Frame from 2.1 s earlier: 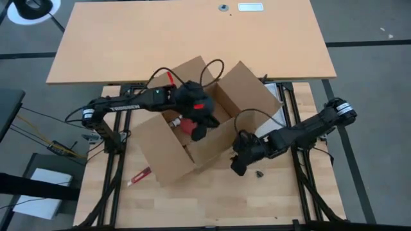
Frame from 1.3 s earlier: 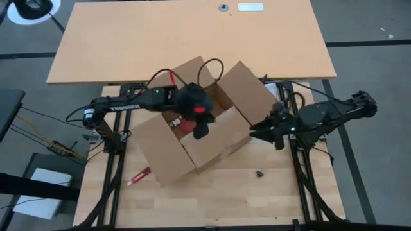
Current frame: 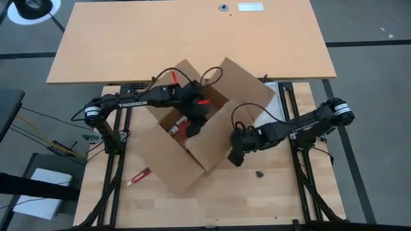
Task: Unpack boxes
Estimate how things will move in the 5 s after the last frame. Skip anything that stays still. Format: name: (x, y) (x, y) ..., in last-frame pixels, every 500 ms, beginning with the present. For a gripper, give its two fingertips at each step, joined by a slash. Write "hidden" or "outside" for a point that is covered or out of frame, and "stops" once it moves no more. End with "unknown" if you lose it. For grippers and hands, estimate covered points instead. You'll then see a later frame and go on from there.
cardboard box: (201, 124) (192, 122) (193, 123) (193, 125) (190, 124) (177, 119) (170, 116) (170, 116) (170, 116) (170, 116) (169, 121)
white mesh zipper pouch: (264, 113) (264, 113) (264, 113) (264, 113) (264, 113) (264, 113) (264, 113) (264, 113) (264, 113) (261, 127) (256, 145)
round red container: (188, 128) (182, 127) (182, 128) (181, 129) (177, 127) (165, 123) (157, 120) (156, 119) (156, 119) (156, 119) (158, 124)
blue and green marker: hidden hidden (213, 152) (213, 153) (208, 151) (197, 141) (190, 134) (189, 133) (189, 133) (189, 133) (188, 143)
small white glue bottle: (175, 128) (169, 129) (169, 131) (167, 132) (164, 130) (152, 127) (144, 126) (143, 126) (143, 126) (143, 126) (144, 130)
small dark gray cap: (259, 174) (259, 174) (259, 174) (259, 174) (259, 174) (259, 174) (259, 174) (259, 174) (259, 174) (259, 174) (264, 181)
robot's left gripper: (210, 127)/(210, 129) (223, 133)/(222, 135) (230, 146)/(230, 147) (228, 141)/(227, 142) (217, 137)/(217, 138) (200, 121)/(200, 123) (193, 112)/(193, 113) (194, 98)/(194, 100) (191, 83)/(191, 84) (191, 79)/(192, 81) (192, 84)/(193, 85)
robot's right gripper: (231, 150)/(236, 142) (233, 142)/(238, 134) (236, 122)/(239, 114) (243, 140)/(248, 130) (238, 147)/(242, 138) (217, 141)/(221, 133) (210, 119)/(214, 111) (238, 89)/(246, 83) (249, 86)/(257, 83) (244, 109)/(250, 105) (235, 141)/(237, 134)

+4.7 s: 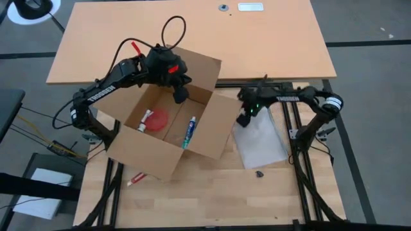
cardboard box: (170, 116) (168, 125) (170, 130) stops
white mesh zipper pouch: (259, 136) (255, 151) (254, 157) (254, 157) (255, 155) (256, 151) (262, 130) (266, 101) (250, 101) (234, 106) (227, 110)
round red container: (156, 119) (159, 128) (161, 131) stops
blue and green marker: (189, 133) (188, 150) (187, 157) stops
small white glue bottle: (143, 126) (144, 132) (145, 135) stops
small dark gray cap: (259, 174) (267, 186) (270, 191) stops
robot's left gripper: (191, 80)/(192, 81) (191, 86)/(192, 87) (191, 87)/(191, 88) (190, 87)/(190, 88) (190, 86)/(190, 87) (190, 85)/(190, 86) (192, 84)/(193, 85) (199, 79)/(201, 84) (211, 72)/(214, 79) (222, 78)/(225, 85) (223, 89)/(226, 96)
robot's right gripper: (241, 123)/(246, 117) (231, 146)/(233, 138) (239, 126)/(243, 119) (248, 128)/(253, 123) (247, 132)/(249, 129) (251, 121)/(251, 121) (258, 103)/(258, 103) (267, 87)/(267, 87) (260, 76)/(260, 76) (244, 86)/(244, 86) (228, 94)/(228, 94)

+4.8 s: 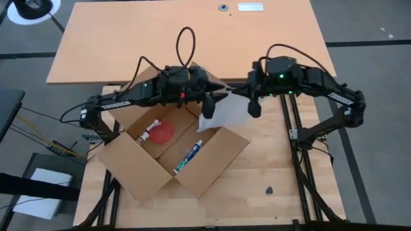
white mesh zipper pouch: (226, 109) (227, 110) (228, 112) (230, 113) (232, 114) (235, 115) (237, 117) (237, 122) (230, 114) (221, 114) (220, 110)
robot's left gripper: (224, 87)/(228, 95) (224, 94)/(225, 94) (223, 109)/(223, 109) (222, 105)/(222, 106) (221, 104)/(221, 104) (222, 105)/(222, 106) (221, 106)/(221, 106) (221, 105)/(221, 105) (221, 102)/(221, 102) (222, 101)/(223, 101) (221, 93)/(221, 93)
robot's right gripper: (232, 92)/(232, 92) (228, 94)/(228, 94) (236, 86)/(237, 80) (222, 107)/(221, 100) (225, 112)/(223, 104) (225, 99)/(224, 91) (223, 113)/(221, 106) (218, 110)/(217, 105) (221, 100)/(221, 100) (228, 90)/(228, 89) (236, 86)/(236, 86)

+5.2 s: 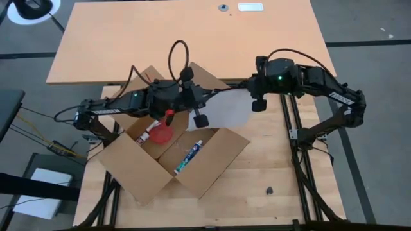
white mesh zipper pouch: (220, 109) (220, 100) (211, 96) (212, 102) (207, 88) (204, 80) (206, 83) (206, 85) (204, 86) (202, 87) (201, 97)
robot's left gripper: (218, 91)/(218, 91) (208, 85)/(208, 85) (193, 80)/(193, 80) (204, 91)/(204, 91) (181, 53)/(182, 53) (179, 60)/(179, 61) (184, 66)/(184, 66) (192, 76)/(192, 77) (192, 77)/(192, 77) (192, 76)/(193, 77) (188, 77)/(189, 79)
robot's right gripper: (241, 83)/(241, 83) (262, 71)/(262, 71) (268, 68)/(269, 67) (234, 90)/(234, 78) (238, 71)/(244, 57) (269, 70)/(275, 59) (258, 90)/(259, 80) (215, 93)/(217, 79) (219, 84)/(222, 70) (210, 94)/(212, 81) (213, 93)/(213, 92)

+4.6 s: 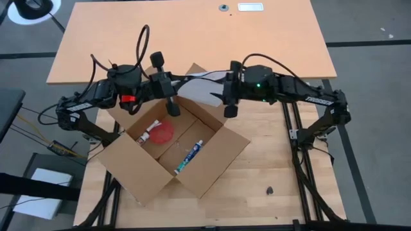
white mesh zipper pouch: (202, 87) (201, 99) (201, 111) (201, 120) (199, 120) (193, 116) (182, 100) (177, 100) (162, 93) (132, 84) (121, 78)
robot's left gripper: (192, 76)/(193, 77) (182, 81)/(184, 84) (171, 68)/(177, 78) (197, 92)/(202, 101) (195, 95)/(200, 103) (193, 95)/(195, 99) (175, 73)/(175, 73) (166, 71)/(167, 71) (159, 71)/(160, 71) (134, 62)/(134, 62) (116, 55)/(116, 55)
robot's right gripper: (211, 93)/(212, 83) (214, 93)/(214, 92) (202, 103)/(202, 103) (198, 106)/(198, 106) (198, 106)/(198, 106) (196, 108)/(196, 108) (192, 107)/(192, 107) (191, 115)/(191, 114) (190, 110)/(191, 102) (180, 110)/(183, 102) (159, 116)/(162, 108)

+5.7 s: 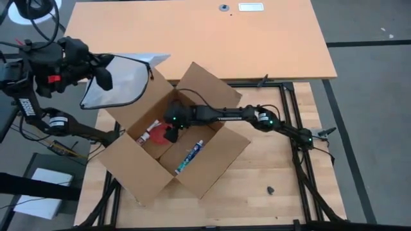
white mesh zipper pouch: (121, 78) (121, 79) (120, 79) (120, 79) (121, 79) (124, 80) (132, 83) (138, 83) (144, 81) stops
round red container: (161, 133) (166, 132) (172, 132) (174, 132) (176, 133) (173, 128) (164, 116) (159, 104) (160, 94) (161, 86) (163, 94)
robot's left gripper: (115, 55)/(115, 55) (115, 55)/(115, 56) (115, 56)/(115, 56) (115, 56)/(115, 56) (116, 56)/(116, 57) (118, 57)/(118, 57) (125, 58)/(125, 58) (147, 65)/(147, 65) (152, 71)/(153, 71) (158, 74)/(158, 74) (154, 71)/(155, 71)
robot's right gripper: (165, 130)/(170, 121) (174, 132)/(178, 125) (172, 125)/(179, 117) (179, 132)/(186, 124) (181, 132)/(185, 127) (169, 118)/(171, 112) (167, 108)/(169, 99) (154, 91)/(159, 79) (162, 77)/(167, 69) (162, 79)/(168, 70) (161, 83)/(172, 70)

